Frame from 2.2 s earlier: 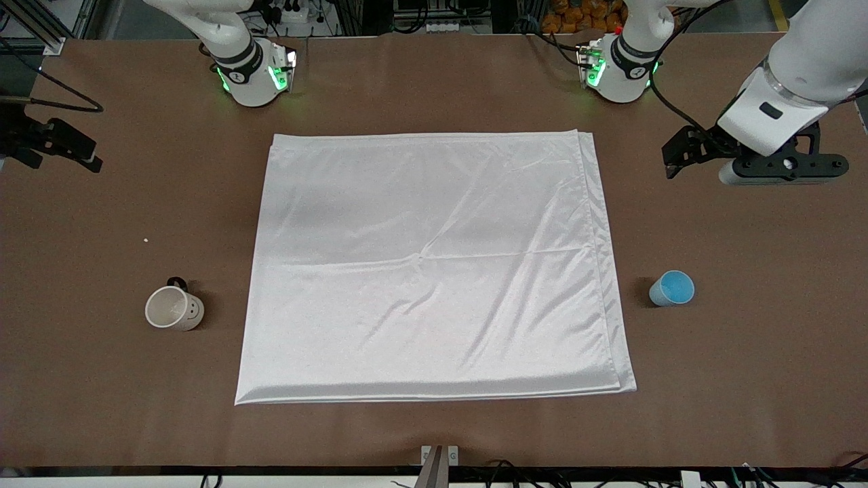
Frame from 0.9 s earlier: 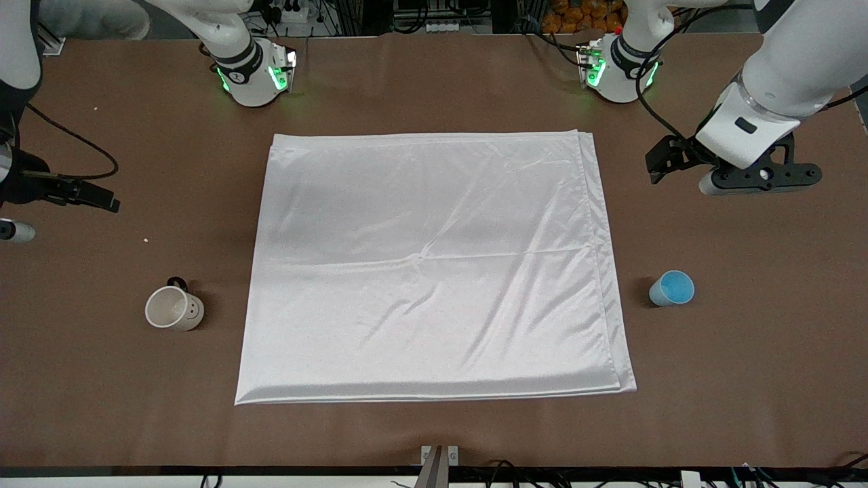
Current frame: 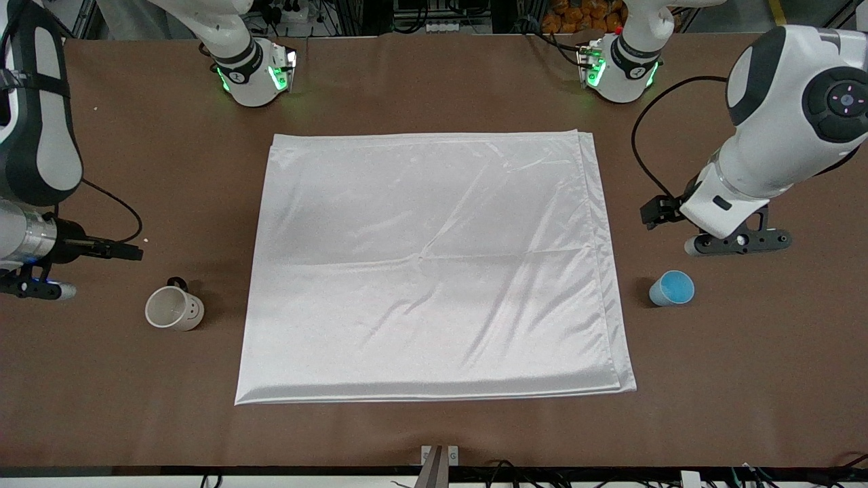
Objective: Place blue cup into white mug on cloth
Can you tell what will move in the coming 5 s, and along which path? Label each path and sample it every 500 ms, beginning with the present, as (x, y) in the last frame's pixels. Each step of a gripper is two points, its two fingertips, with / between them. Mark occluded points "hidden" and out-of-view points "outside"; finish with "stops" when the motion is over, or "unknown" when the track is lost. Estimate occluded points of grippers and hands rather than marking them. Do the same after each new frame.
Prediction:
white mug: (174, 306) (174, 306) (174, 306) (174, 306) (172, 311) (171, 315) (170, 320) (175, 323) (231, 322) (287, 321) (356, 300)
blue cup: (671, 289) (671, 289) (671, 289) (671, 289) hidden hidden hidden hidden hidden (682, 302) (703, 287)
robot's left gripper: (650, 226)/(700, 222) (667, 251)/(686, 250) (670, 265)/(670, 265) (658, 284)/(673, 284) (641, 292)/(682, 291) (637, 296)/(676, 294) (635, 295)/(672, 293) (646, 293)/(663, 292) (657, 295)/(658, 295) (666, 300)/(668, 300) (697, 289)/(699, 289)
robot's right gripper: (99, 249)/(139, 255) (130, 271)/(167, 276) (147, 273)/(183, 277) (159, 273)/(193, 277) (163, 285)/(197, 288) (163, 294)/(196, 297) (178, 297)/(186, 297) (181, 299)/(184, 299) (198, 310)/(201, 310) (284, 303)/(287, 304) (374, 271)/(377, 272)

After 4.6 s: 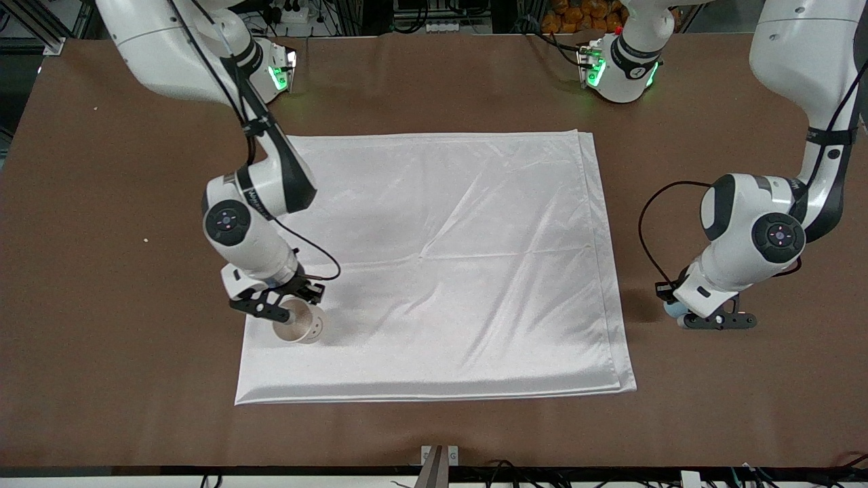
white mug: (298, 321) (371, 294) (406, 275) (408, 277) (411, 277) (410, 278) (402, 278) stops
blue cup: (682, 302) (708, 283) (708, 253) (697, 251) (676, 245) (640, 233) (560, 212) (506, 213) (463, 225) (435, 241) (417, 256)
robot's left gripper: (670, 301)/(672, 301) (701, 282)/(703, 282) (696, 248)/(699, 248) (685, 245)/(687, 245) (679, 245)/(681, 245) (622, 225)/(624, 225) (536, 196)/(538, 197) (490, 199)/(491, 200) (447, 218)/(449, 219) (419, 229)/(420, 230) (403, 246)/(404, 247)
robot's right gripper: (306, 298)/(308, 299) (382, 267)/(385, 267) (403, 252)/(406, 252) (399, 251)/(411, 252) (384, 252)/(420, 261) (345, 261)/(383, 271) (315, 273)/(354, 282) (233, 294)/(273, 299) (204, 292)/(242, 294) (185, 272)/(222, 274) (183, 264)/(220, 266)

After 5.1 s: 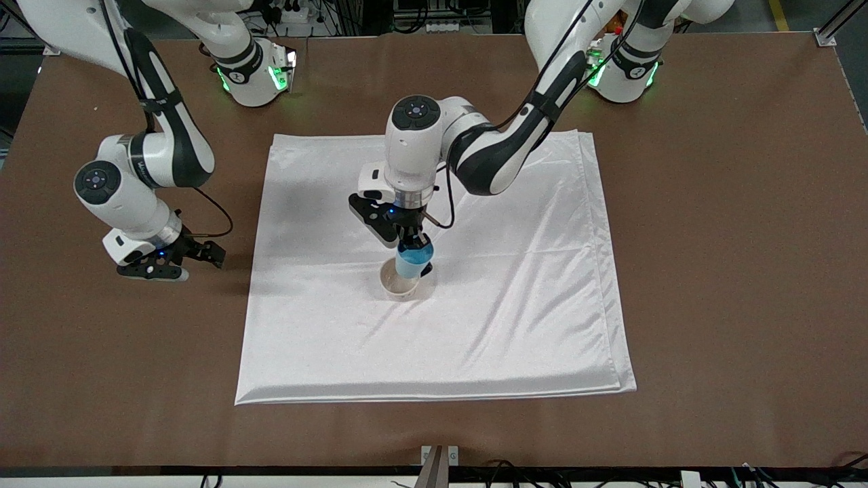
blue cup: (414, 259) (410, 270) (408, 272) (408, 272) (402, 275) stops
robot's left gripper: (401, 248)/(402, 249) (397, 258)/(398, 259) (396, 261)/(397, 262) (396, 261)/(397, 262) (391, 257)/(404, 271) (390, 255)/(418, 282) (439, 236)/(477, 262) (526, 193)/(576, 214) (602, 169)/(657, 182) (635, 164)/(689, 166) (639, 166)/(692, 166)
robot's right gripper: (181, 262)/(218, 264) (152, 233)/(192, 238) (102, 210)/(148, 217) (81, 189)/(130, 196) (83, 185)/(135, 188) (72, 184)/(125, 186) (44, 183)/(96, 186) (32, 183)/(85, 184) stops

